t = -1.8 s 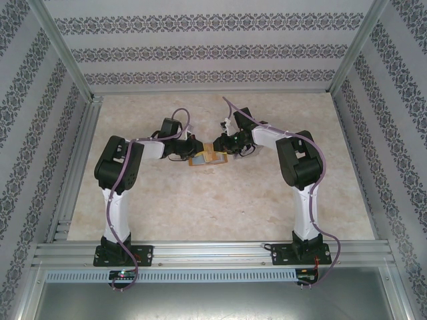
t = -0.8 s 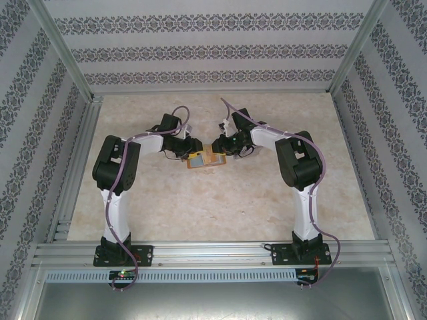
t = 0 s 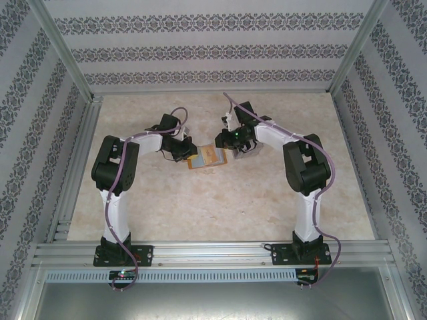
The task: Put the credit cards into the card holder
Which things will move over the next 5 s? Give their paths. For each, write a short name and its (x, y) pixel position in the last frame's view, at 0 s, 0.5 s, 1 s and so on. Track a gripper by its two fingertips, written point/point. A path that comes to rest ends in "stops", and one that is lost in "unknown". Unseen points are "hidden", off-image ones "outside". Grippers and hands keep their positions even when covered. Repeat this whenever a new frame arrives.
robot's left gripper: (198, 155)/(198, 155) (200, 153)/(201, 153) (200, 154)/(200, 154) (203, 154)/(204, 154) (207, 154)/(207, 154) (205, 151)/(207, 150) (185, 151)/(188, 149) (172, 159)/(177, 155) (180, 152)/(186, 147) (182, 155)/(190, 153) (183, 160)/(191, 158)
robot's right gripper: (216, 146)/(219, 147) (223, 153)/(225, 154) (223, 156)/(225, 156) (222, 155)/(225, 155) (222, 155)/(225, 155) (222, 156)/(225, 156) (221, 151)/(224, 151) stops

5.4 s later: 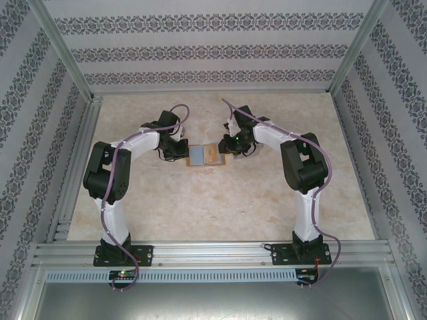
orange card holder: (206, 155) (206, 153) (191, 151) (193, 152) (195, 155) stops
orange credit card: (211, 154) (211, 154) (193, 151) (193, 153) hidden hidden hidden hidden hidden hidden hidden
robot's left gripper: (187, 157)/(188, 157) (184, 151)/(184, 151) (177, 142)/(177, 142) (187, 142)/(187, 142) (204, 151)/(204, 150) (209, 159)/(213, 158) (206, 145)/(216, 144) (187, 144)/(191, 143) (191, 153)/(192, 153) (193, 158)/(194, 158) (194, 159)/(195, 159)
robot's right gripper: (220, 153)/(224, 153) (220, 153)/(225, 153) (218, 154)/(223, 155) (204, 158)/(209, 159) (207, 154)/(211, 156) (220, 136)/(223, 138) (219, 139)/(223, 141) (207, 150)/(211, 152) (202, 149)/(207, 153) (205, 155)/(211, 158) (207, 151)/(214, 155)

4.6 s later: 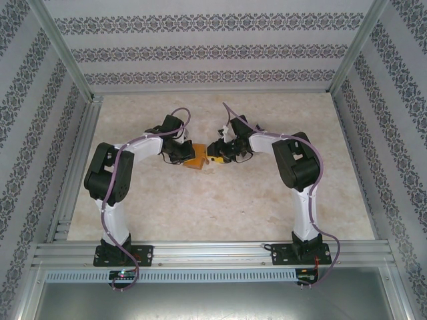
orange card holder: (195, 156) (195, 156) (195, 156) (195, 155) (205, 151) (219, 147) (216, 175) (226, 178) (224, 177) (222, 177) (226, 178)
robot's left gripper: (193, 158)/(194, 158) (194, 159)/(195, 159) (195, 160)/(196, 159) (196, 159)/(196, 159) (179, 159)/(185, 157) (174, 163)/(180, 160) (167, 165)/(173, 161) (180, 143)/(186, 138) (192, 141)/(198, 137) (192, 143)/(199, 139) (203, 138)/(210, 134)
robot's right gripper: (207, 156)/(213, 159) (206, 150)/(214, 153) (198, 149)/(206, 152) (199, 148)/(199, 148) (206, 146)/(206, 147) (212, 137)/(213, 136) (204, 177)/(206, 174) (213, 180)/(221, 175) (217, 182)/(224, 180) (222, 185)/(223, 185) (239, 198)/(240, 198)

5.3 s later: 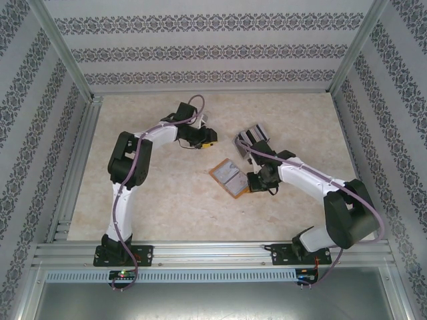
robot's left gripper: (212, 144)/(218, 142) (213, 162)/(220, 160) (214, 172)/(222, 171) (221, 166)/(228, 165) (234, 171)/(242, 170) (233, 175)/(240, 173) (233, 175)/(239, 174) (230, 177)/(236, 175) (225, 178)/(232, 176) (223, 171)/(230, 169) (212, 160)/(219, 157)
robot's right gripper: (254, 188)/(255, 188) (262, 179)/(262, 179) (259, 177)/(260, 177) (256, 175)/(257, 176) (255, 174)/(256, 174) (245, 174)/(248, 173) (249, 170)/(256, 171) (251, 190)/(254, 191) (232, 156)/(234, 157) (238, 158)/(243, 159) (232, 163)/(238, 164)

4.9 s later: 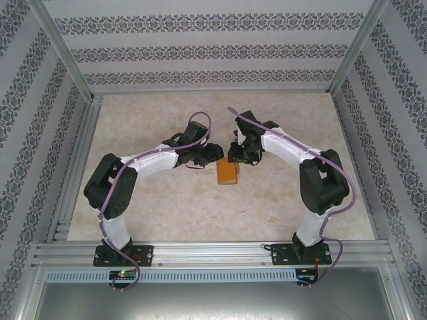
robot's left gripper: (215, 159)/(222, 156) (215, 163)/(221, 160) (214, 164)/(221, 162) (215, 167)/(222, 166) stops
robot's right gripper: (232, 161)/(238, 162) (234, 164)/(240, 165) (233, 164)/(238, 165) (236, 167)/(241, 168) (238, 163)/(244, 164) (234, 163)/(240, 163) (237, 165)/(238, 165) (235, 164)/(236, 164) (230, 168)/(230, 168) stops

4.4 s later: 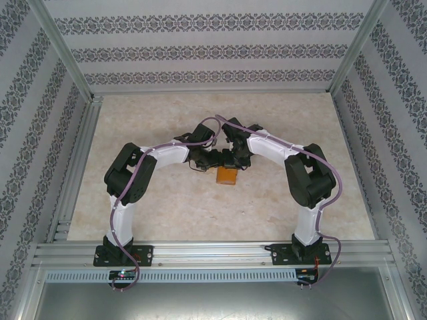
robot's left gripper: (216, 167)/(223, 165) (216, 167)/(223, 165) (216, 167)/(223, 165) (216, 167)/(223, 165) (216, 167)/(223, 165) (203, 156)/(212, 155) (149, 142)/(167, 138) (108, 161)/(132, 151) (115, 157)/(139, 153) (129, 151)/(151, 151) (129, 150)/(151, 151)
robot's right gripper: (229, 168)/(230, 168) (229, 168)/(229, 168) (229, 169)/(229, 169) (229, 169)/(229, 169) (229, 170)/(229, 170) (229, 164)/(237, 163) (272, 140)/(289, 141) (288, 146)/(313, 152) (285, 146)/(309, 150) (279, 144)/(302, 146) (279, 145)/(303, 147)

